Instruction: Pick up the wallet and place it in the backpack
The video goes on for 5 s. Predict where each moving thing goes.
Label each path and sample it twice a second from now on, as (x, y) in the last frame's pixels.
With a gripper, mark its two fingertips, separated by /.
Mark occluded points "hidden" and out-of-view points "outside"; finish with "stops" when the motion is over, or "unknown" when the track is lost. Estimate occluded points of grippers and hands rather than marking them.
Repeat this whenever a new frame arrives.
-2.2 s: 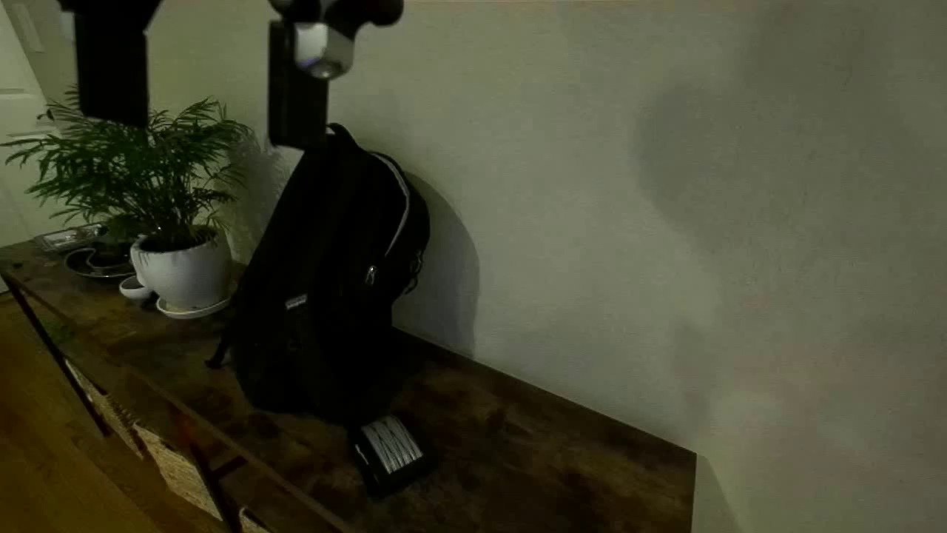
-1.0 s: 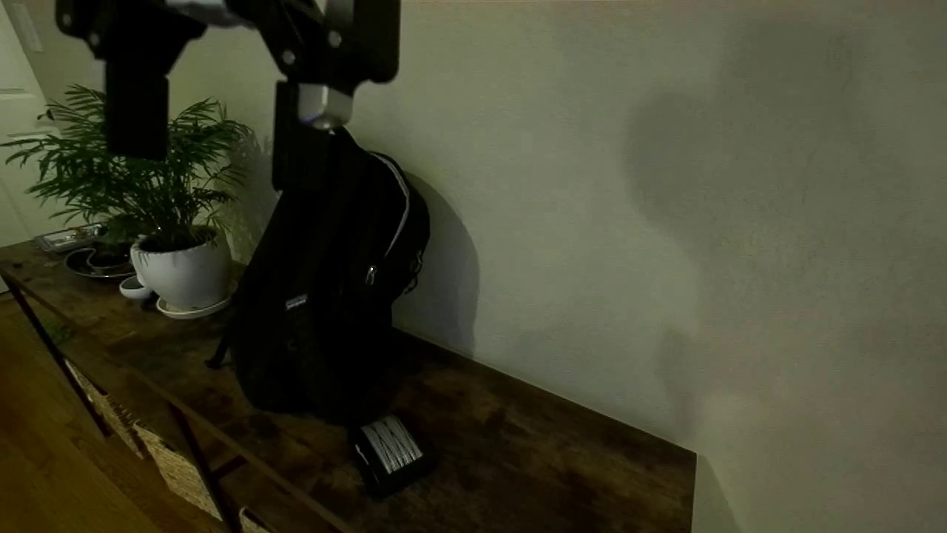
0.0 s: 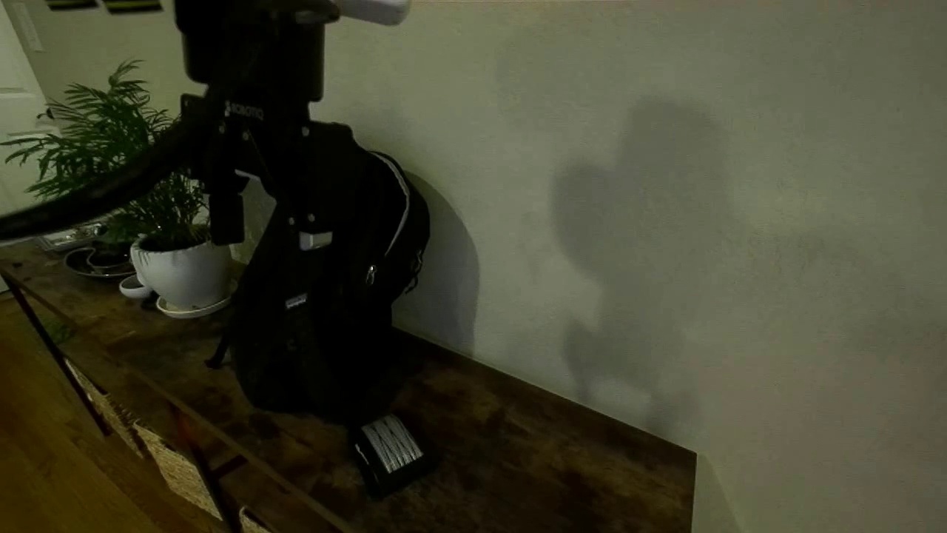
black two-finger gripper: (226, 243)/(314, 289) (225, 250)/(306, 296) (244, 255)/(321, 299) (267, 289)/(340, 332) (290, 323)/(358, 366) (311, 357)/(376, 398) (313, 383)/(373, 419) (326, 415)/(373, 449) (335, 432)/(373, 466) (338, 438)/(372, 473) (340, 443)/(372, 479)

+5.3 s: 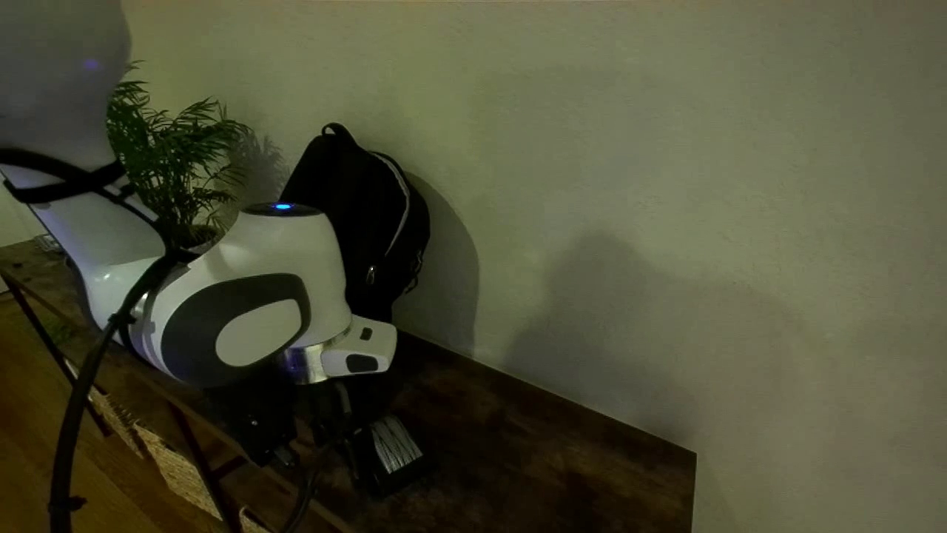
black wallet with striped patch: (391, 453) (394, 452) (397, 450) (408, 453) (419, 456) (423, 455) stops
black two-finger gripper: (342, 447)/(371, 483) (356, 444)/(384, 475) (370, 441)/(397, 468) (391, 438)/(422, 460) (413, 434)/(448, 453) (402, 431)/(435, 447) (399, 430)/(429, 447) (396, 431)/(425, 450) (404, 434)/(435, 452) (404, 441)/(428, 463) (405, 439)/(422, 456)

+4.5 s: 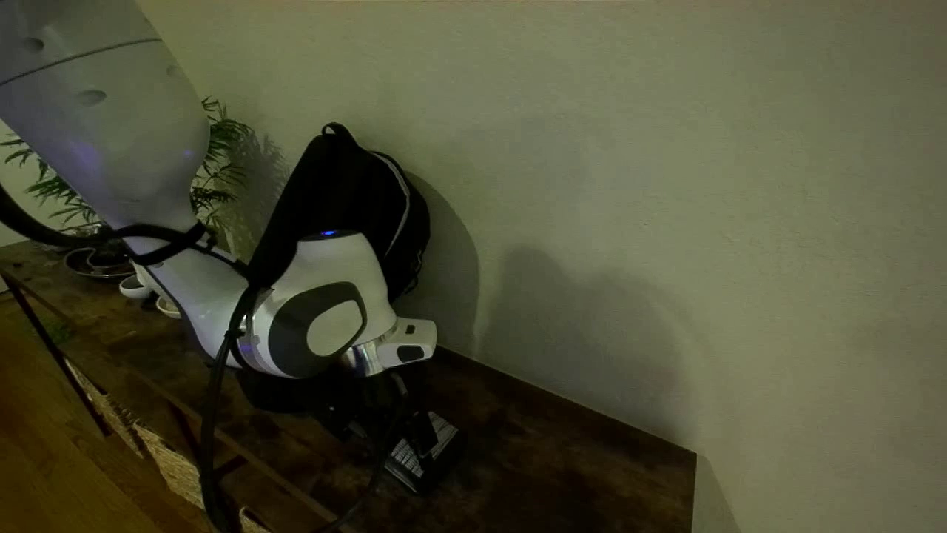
black wallet with striped patch: (425, 453) (423, 449) (435, 450) (435, 449) (419, 429) (414, 433) (403, 426) (390, 418) (384, 431) (381, 440) (378, 440)
black two-finger gripper: (404, 441)/(428, 463) (405, 438)/(422, 455) (413, 434)/(428, 447) (416, 434)/(429, 444) (401, 421)/(410, 433) (396, 422)/(407, 436) (383, 413)/(400, 428) (372, 406)/(391, 422) (367, 416)/(393, 433) (362, 417)/(401, 440) (357, 409)/(410, 440)

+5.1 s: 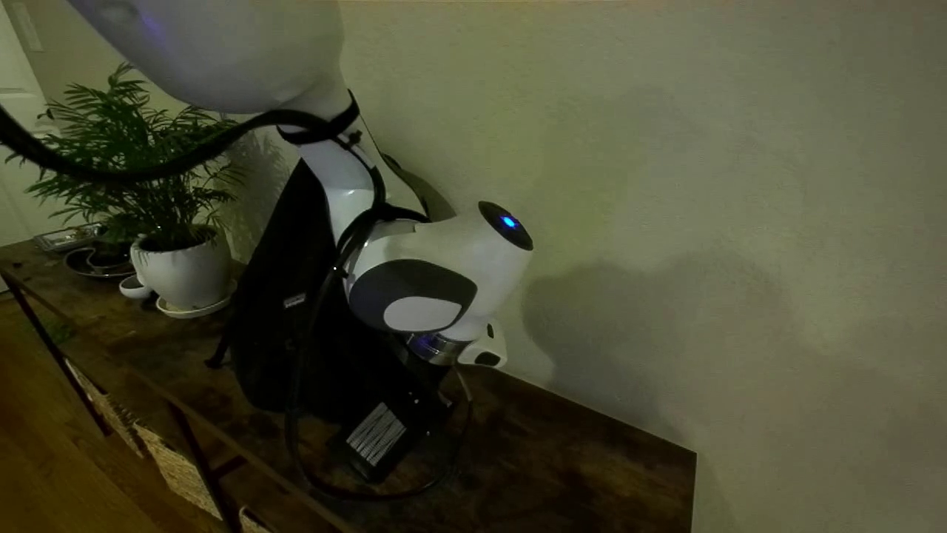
black two-finger gripper: (355, 407)/(413, 440) (348, 407)/(400, 434) (341, 407)/(388, 429) (351, 409)/(391, 427) (355, 415)/(388, 436) (357, 417)/(385, 437) (367, 426)/(385, 442) (368, 426)/(379, 438) (365, 421)/(374, 432) (356, 418)/(368, 431) (356, 423)/(380, 438)

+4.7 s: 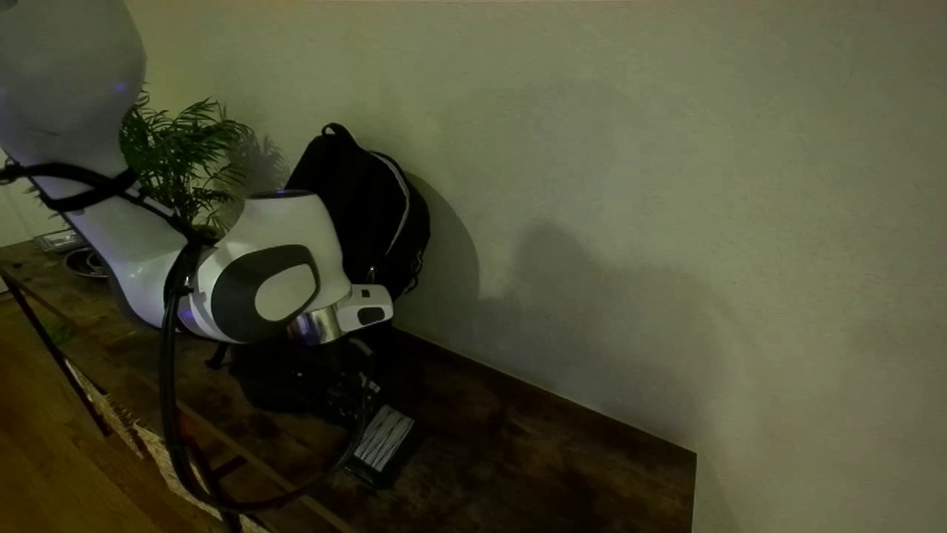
black two-finger gripper: (354, 417)/(365, 431) (357, 426)/(387, 441) (360, 435)/(408, 452) (361, 433)/(413, 447) (362, 430)/(418, 443) (358, 427)/(411, 440) (352, 426)/(397, 441) (358, 428)/(398, 446) (366, 438)/(397, 460) (374, 441)/(395, 461) (383, 435)/(399, 449)

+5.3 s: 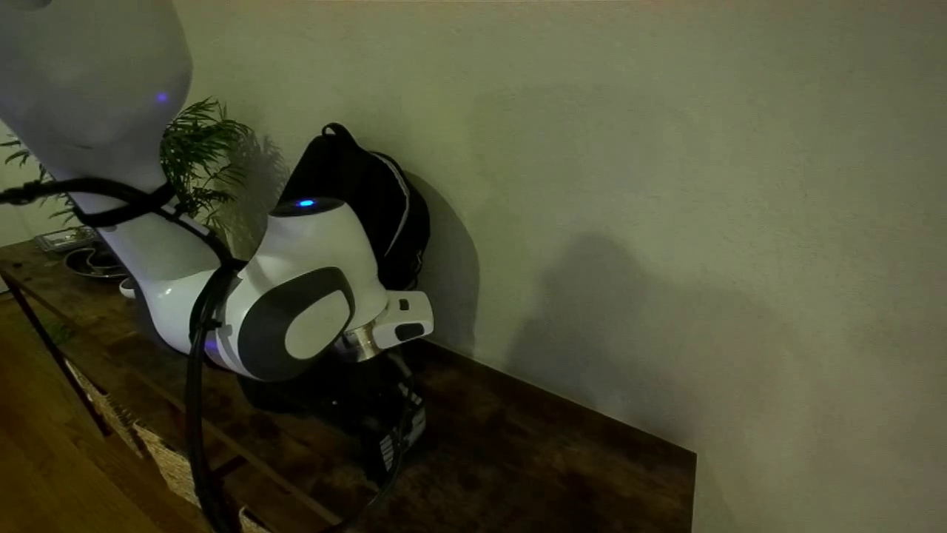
black wallet with striped patch: (395, 440) (382, 445) (358, 441) (341, 388) (351, 317) (368, 262) (374, 220) (376, 199) (374, 187) (365, 185) (365, 185)
black two-finger gripper: (388, 431)/(404, 443) (380, 428)/(395, 438) (355, 422)/(368, 431) (341, 373)/(353, 380) (347, 304)/(359, 310) (360, 251)/(372, 256) (364, 211)/(376, 215) (365, 190)/(377, 195) (364, 179)/(375, 184) (355, 176)/(365, 181) (355, 176)/(365, 181)

